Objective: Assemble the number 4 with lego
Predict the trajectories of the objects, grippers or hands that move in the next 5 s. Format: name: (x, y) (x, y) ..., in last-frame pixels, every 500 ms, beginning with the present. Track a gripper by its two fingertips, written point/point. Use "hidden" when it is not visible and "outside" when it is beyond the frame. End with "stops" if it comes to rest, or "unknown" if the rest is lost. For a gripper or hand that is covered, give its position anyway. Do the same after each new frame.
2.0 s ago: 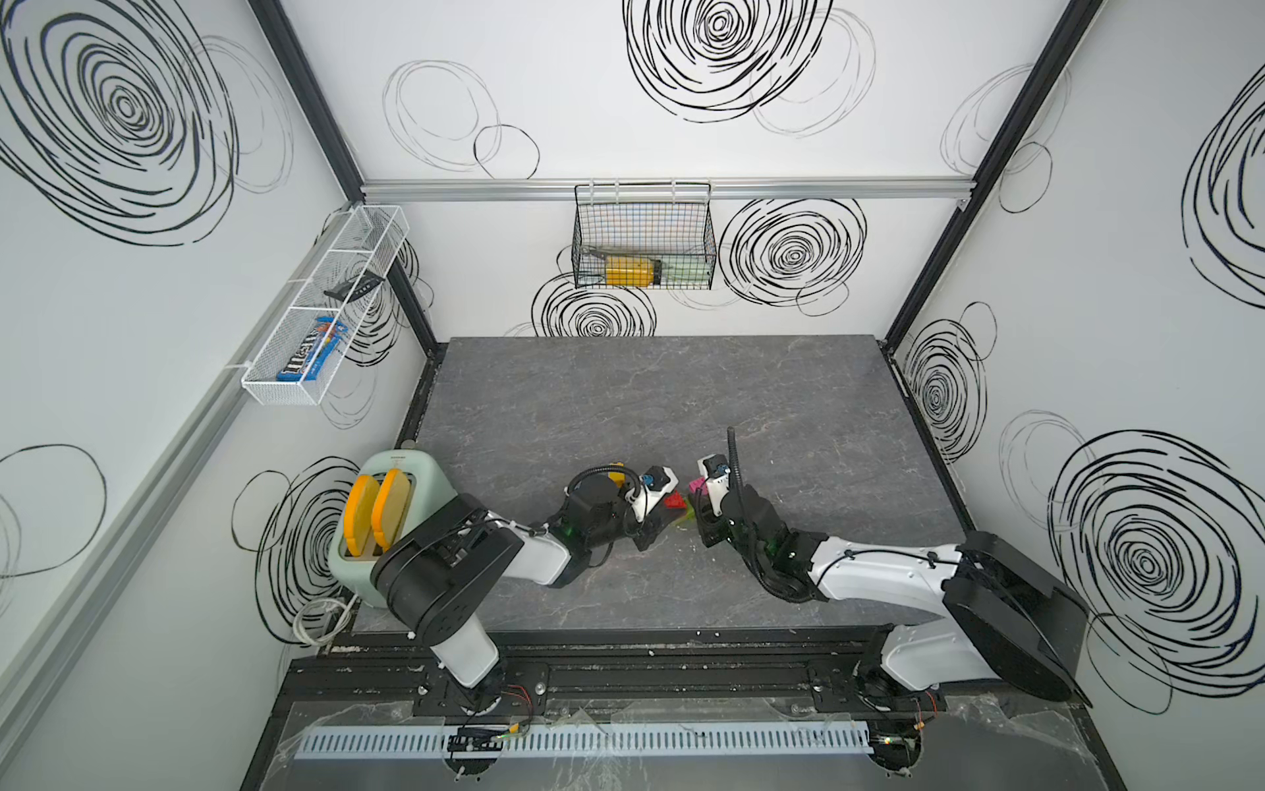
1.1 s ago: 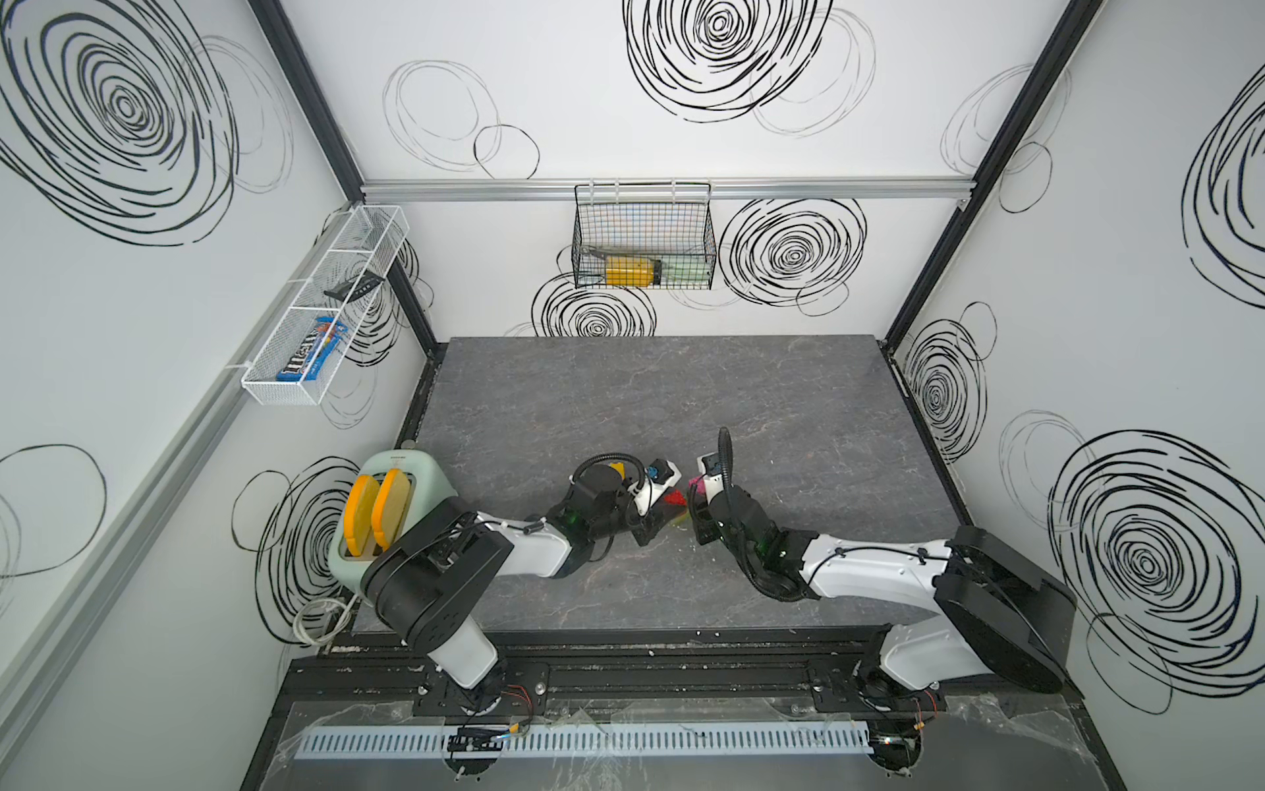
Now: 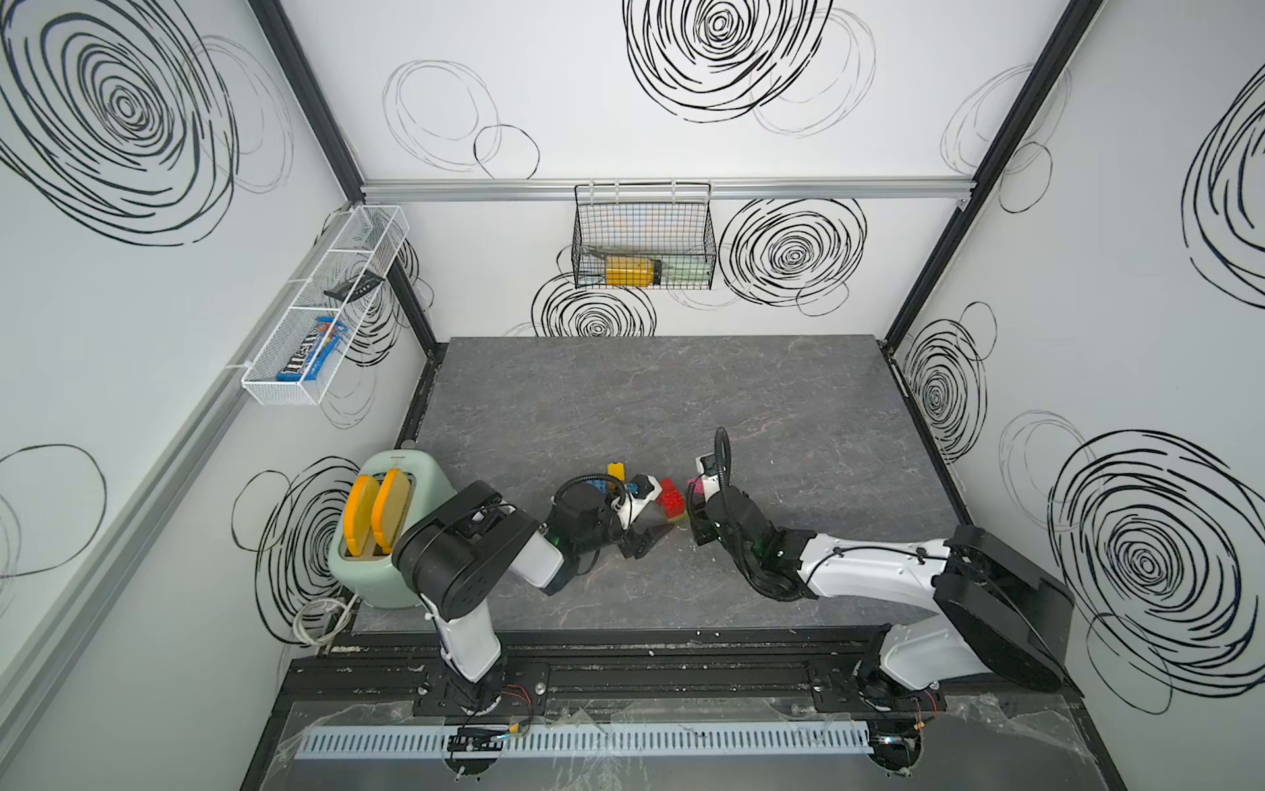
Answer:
multicolored lego assembly: (684, 498) (684, 500) (684, 500) (684, 500) (686, 498) (690, 486) (692, 447) (694, 407) (709, 411) stops
left gripper: (664, 506)/(672, 524) (667, 504)/(675, 521) (668, 502)/(676, 520) (668, 502)/(676, 519) (668, 500)/(676, 516) (669, 485)/(677, 503) (673, 440)/(680, 459) (678, 395)/(684, 415) (691, 396)/(691, 415) stops
right gripper: (690, 510)/(700, 490) (690, 510)/(700, 490) (690, 510)/(700, 490) (689, 510)/(699, 491) (692, 512)/(708, 496) (708, 512)/(733, 499) (739, 501)/(749, 481) (771, 490)/(765, 463) stops

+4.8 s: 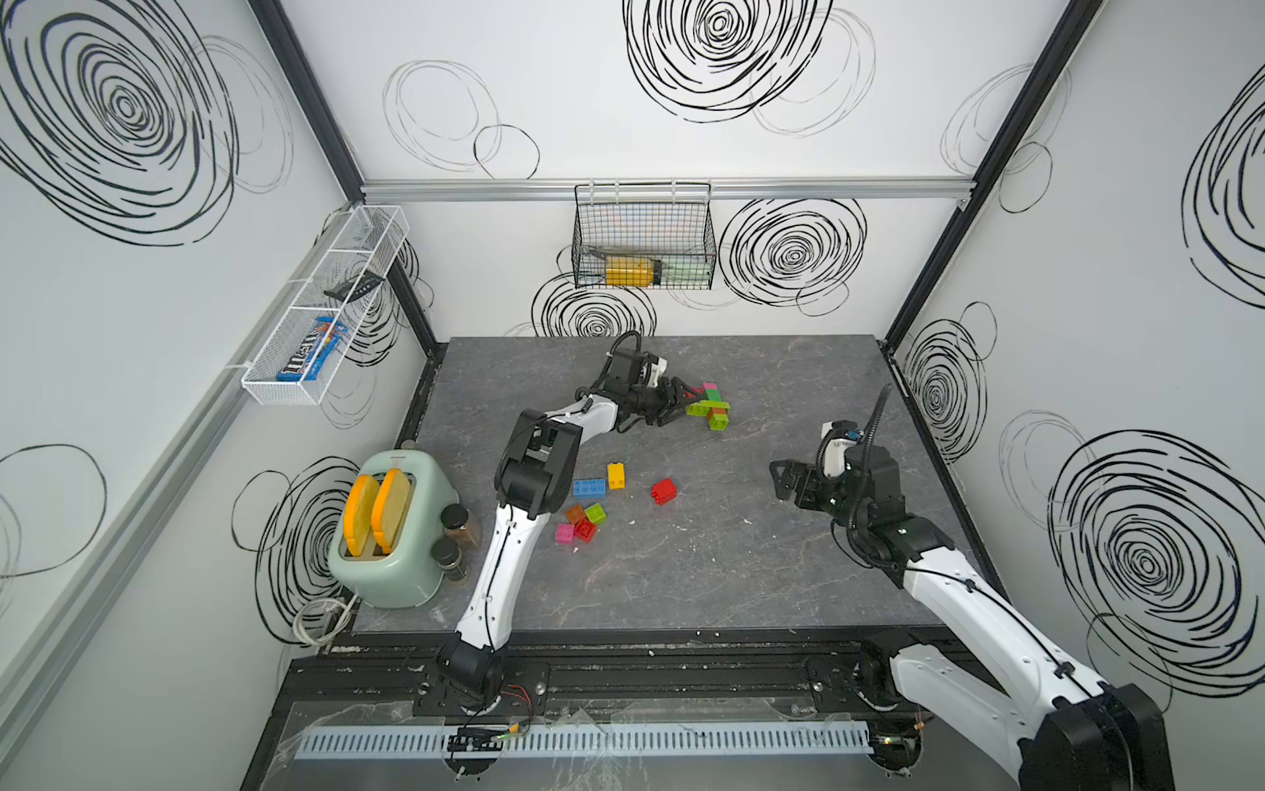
left gripper: (698, 392)/(690, 411) (698, 392)/(692, 407) (703, 392)/(698, 407) (688, 403)/(683, 424) (658, 421)/(656, 451) (589, 494)/(581, 518) (613, 498)/(613, 518) (619, 503)/(619, 527) (627, 507)/(627, 535) (640, 513)/(637, 541) (654, 519)/(648, 547)
right gripper: (777, 496)/(773, 465) (779, 498)/(775, 467) (781, 498)/(776, 467) (767, 507)/(758, 476) (741, 522)/(725, 492) (676, 506)/(662, 483) (672, 508)/(662, 481) (680, 512)/(670, 483) stops

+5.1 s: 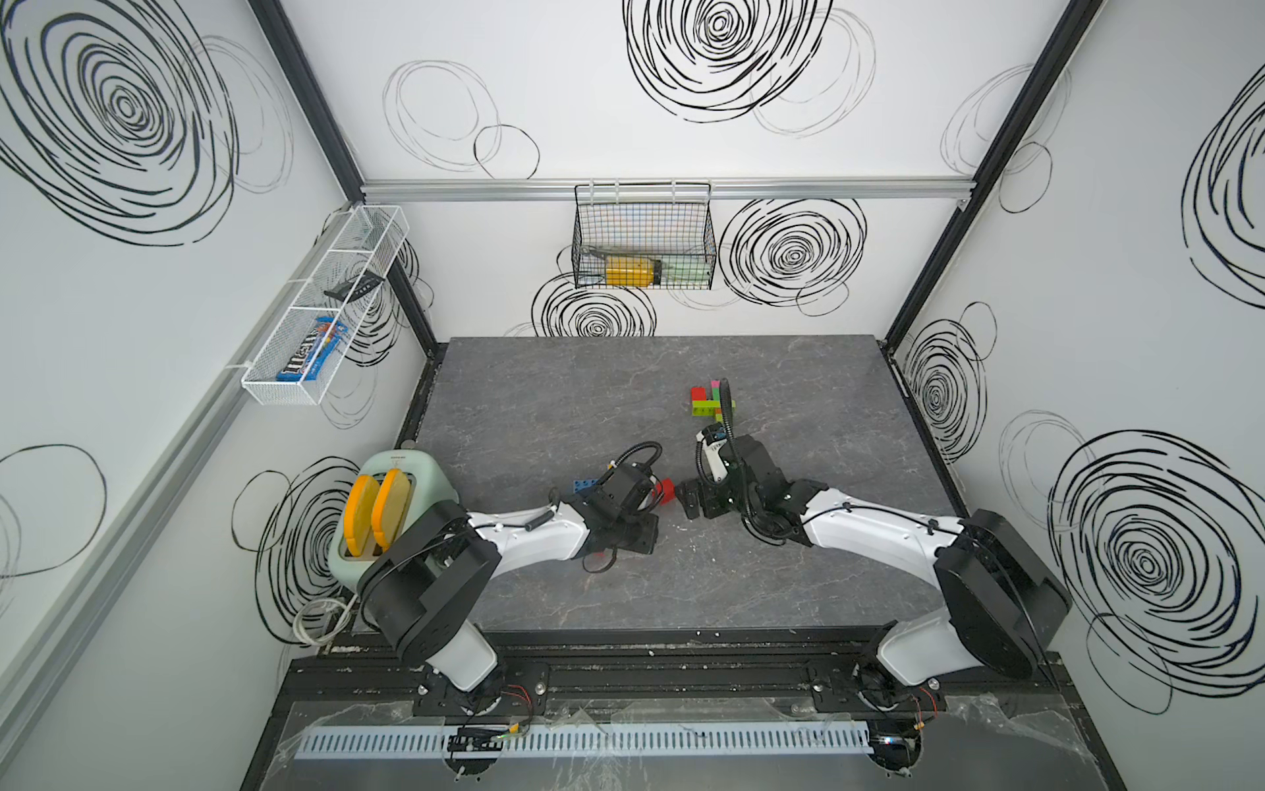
orange-brown lego brick: hidden (654, 530) (653, 528) hidden hidden hidden hidden (710, 546) (694, 542) stops
left gripper: (656, 520)/(650, 548) (662, 526)/(655, 545) (660, 522)/(655, 539) (663, 520)/(657, 539) (670, 519)/(662, 541) (674, 519)/(664, 543) (685, 525)/(675, 546) (714, 536)/(704, 550) (700, 530)/(686, 546) (681, 504)/(669, 525) (622, 471)/(619, 499)
right gripper: (688, 516)/(678, 486) (694, 520)/(682, 490) (697, 522)/(683, 494) (698, 524)/(682, 496) (699, 525)/(684, 496) (703, 527)/(689, 497) (718, 522)/(707, 492) (755, 508)/(749, 477) (755, 514)/(749, 483) (733, 537)/(717, 508) (704, 560)/(680, 539)

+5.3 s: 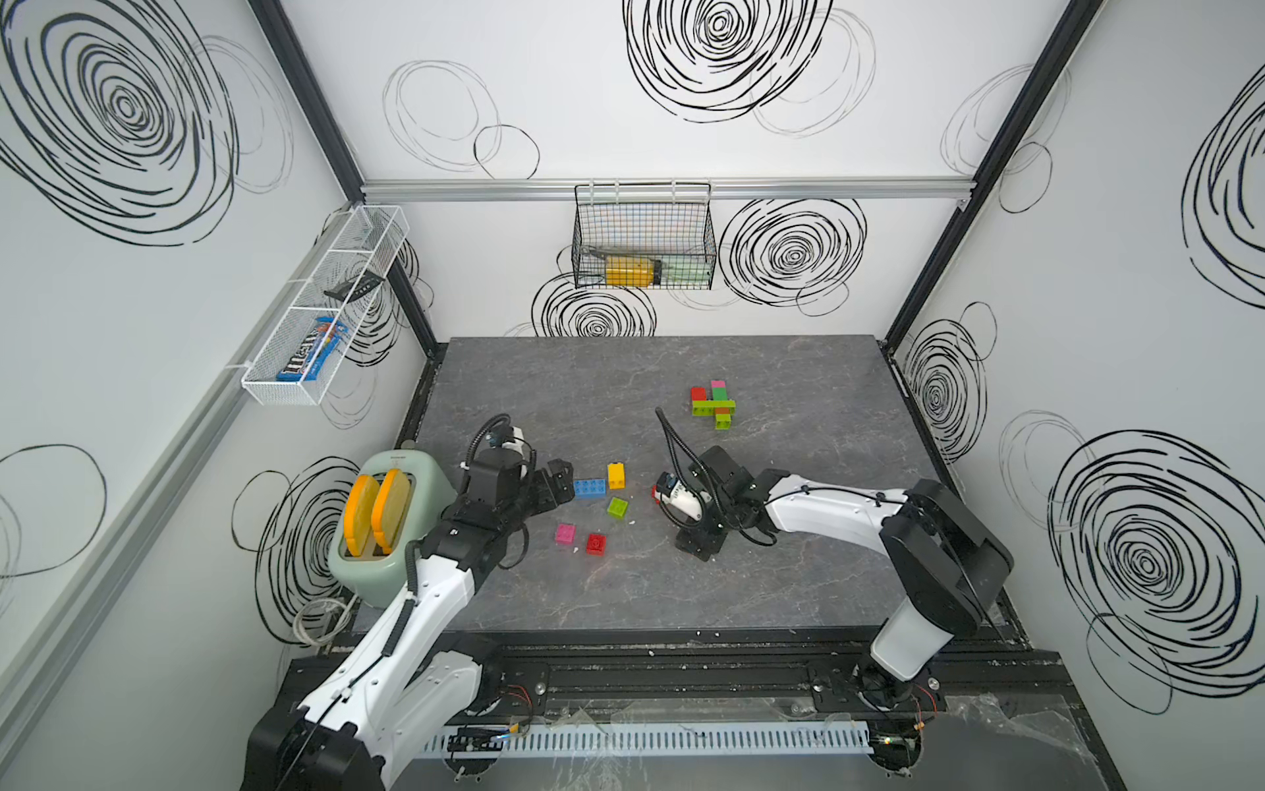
lime green lego brick: (617, 508) (617, 508) (617, 508) (617, 508) (617, 508) (617, 508) (617, 508) (617, 508) (617, 508) (646, 518) (696, 534)
left gripper: (571, 467)/(571, 496) (550, 466)/(555, 498) (545, 465)/(551, 496) (540, 467)/(547, 497) (534, 469)/(544, 498) (534, 470)/(544, 499) (535, 471)/(545, 500) (536, 473)/(546, 500) (540, 474)/(548, 502) (569, 490)/(573, 521) (615, 516)/(613, 552)
right gripper: (700, 558)/(678, 542) (706, 554)/(684, 542) (694, 548)/(674, 536) (644, 521)/(623, 509) (629, 508)/(607, 498) (630, 512)/(608, 502) (631, 516)/(610, 507) (632, 520)/(611, 510) (630, 517)/(608, 509) (655, 524)/(638, 513) (700, 538)/(690, 520)

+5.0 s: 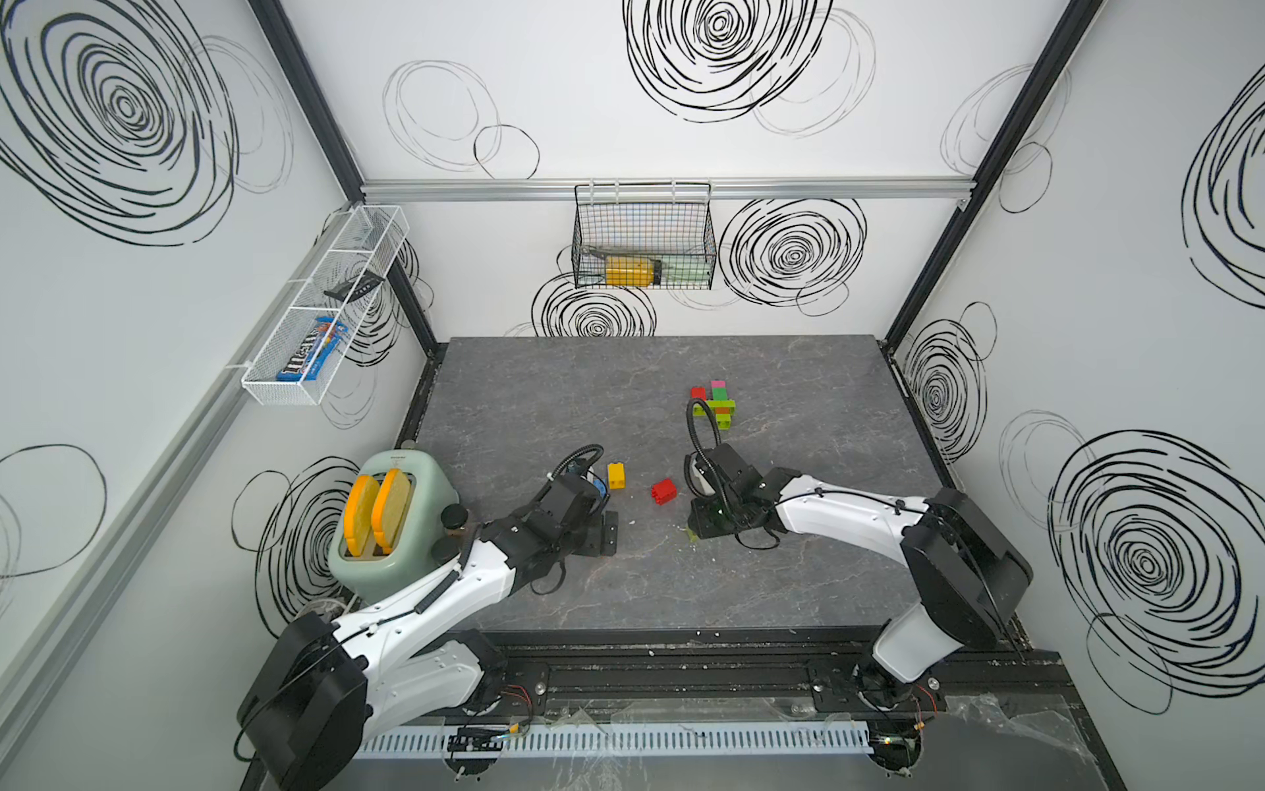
small red lego brick: hidden hidden hidden hidden hidden (680, 516) (687, 524) (692, 530) hidden (712, 496) hidden
left gripper: (615, 516)/(613, 552) (623, 528)/(619, 562) (624, 539)/(619, 566) (625, 539)/(620, 564) (647, 526)/(649, 546) (670, 513)/(678, 528) (682, 517)/(690, 532) (688, 522)/(694, 537) (683, 516)/(693, 536) (664, 496)/(682, 532) (650, 477)/(640, 524)
right gripper: (700, 538)/(690, 520) (689, 537)/(680, 520) (691, 541)/(678, 522) (706, 527)/(692, 507) (710, 521)/(691, 503) (713, 515)/(690, 499) (712, 527)/(691, 510) (708, 537)/(690, 520) (706, 530)/(693, 513) (719, 515)/(705, 499) (725, 550)/(714, 534)

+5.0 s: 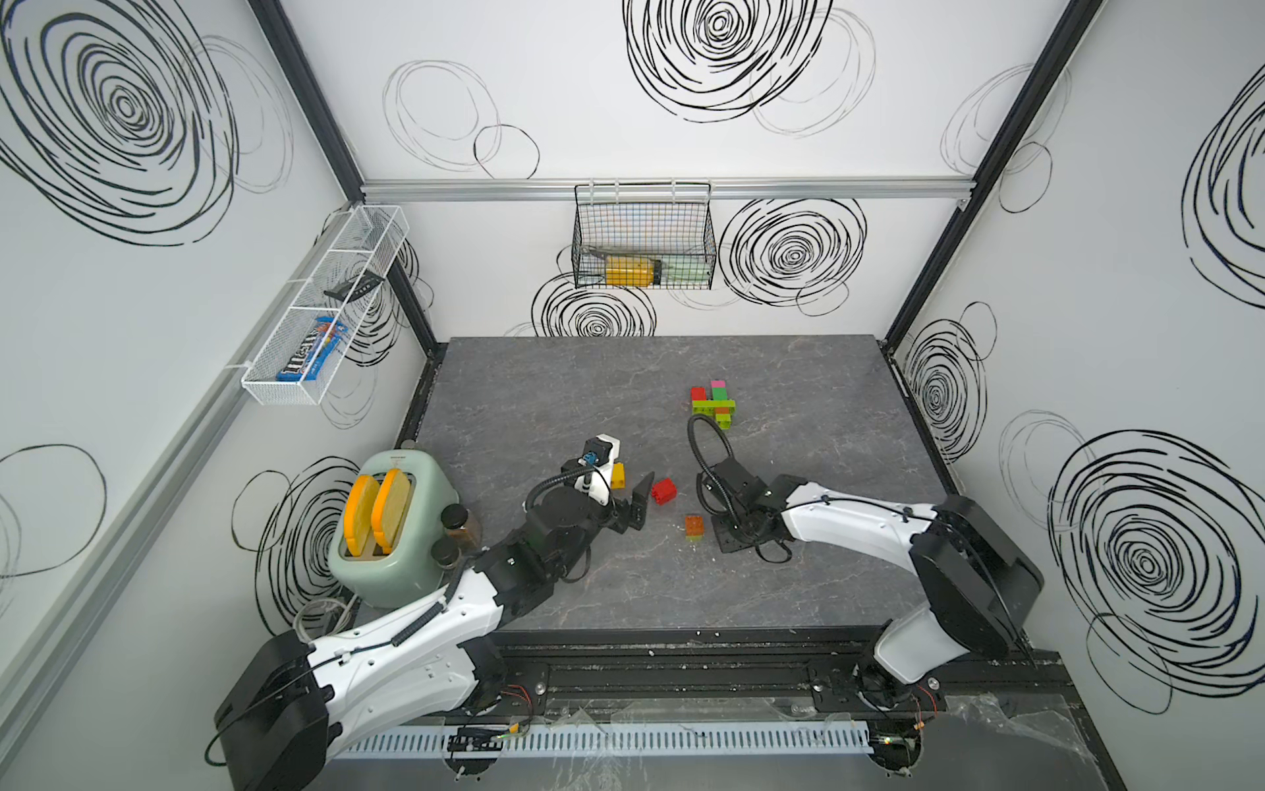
small red lego brick: hidden hidden hidden hidden (718, 591) hidden hidden hidden hidden (741, 522) (725, 510)
left gripper: (650, 477)/(640, 524) (623, 467)/(619, 510) (603, 461)/(605, 500) (607, 463)/(609, 502) (605, 465)/(607, 504) (604, 462)/(604, 503) (602, 462)/(603, 502) (601, 464)/(603, 502) (603, 465)/(606, 502) (642, 477)/(638, 514) (678, 514)/(668, 546)
right gripper: (725, 550)/(714, 534) (719, 576)/(707, 562) (714, 595)/(702, 583) (715, 595)/(702, 583) (725, 591)/(706, 587) (722, 601)/(703, 589) (719, 607)/(702, 589) (721, 607)/(703, 589) (725, 590)/(709, 573) (747, 538)/(735, 520) (729, 524)/(718, 506)

